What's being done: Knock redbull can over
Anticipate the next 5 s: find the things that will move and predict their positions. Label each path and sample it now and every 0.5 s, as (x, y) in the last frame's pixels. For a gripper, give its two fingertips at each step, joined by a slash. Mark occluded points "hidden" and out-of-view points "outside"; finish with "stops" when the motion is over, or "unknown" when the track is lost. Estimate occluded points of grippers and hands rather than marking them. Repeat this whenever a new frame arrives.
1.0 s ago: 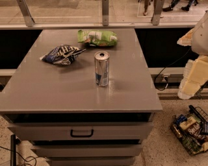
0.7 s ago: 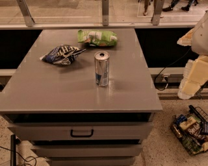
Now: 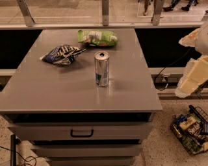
robot gripper with cream fingers: (180, 42)/(179, 95) (178, 56)/(170, 100) (178, 58)/(163, 97) (181, 52)/(162, 88) (177, 51)/(160, 86) (168, 51)/(152, 86) (149, 50)/(136, 87) (132, 52)/(117, 88) (121, 52)/(104, 86) (112, 54)/(96, 84) (106, 57)/(93, 80)

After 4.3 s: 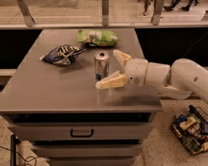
silver and blue Red Bull can: (102, 69) (101, 69) (101, 70) (102, 66) (109, 49) (113, 42) (113, 45) (111, 54) (109, 64) (103, 70) (100, 73)
robot gripper with cream fingers: (115, 52)/(97, 86) (108, 56)/(94, 82) (101, 60)/(91, 78) (98, 59)/(90, 71) (105, 43)/(99, 56) (108, 35)/(104, 51) (107, 40)/(107, 56) (104, 51)/(109, 66) (102, 61)/(110, 75) (96, 67)/(107, 80) (94, 70)/(104, 83)

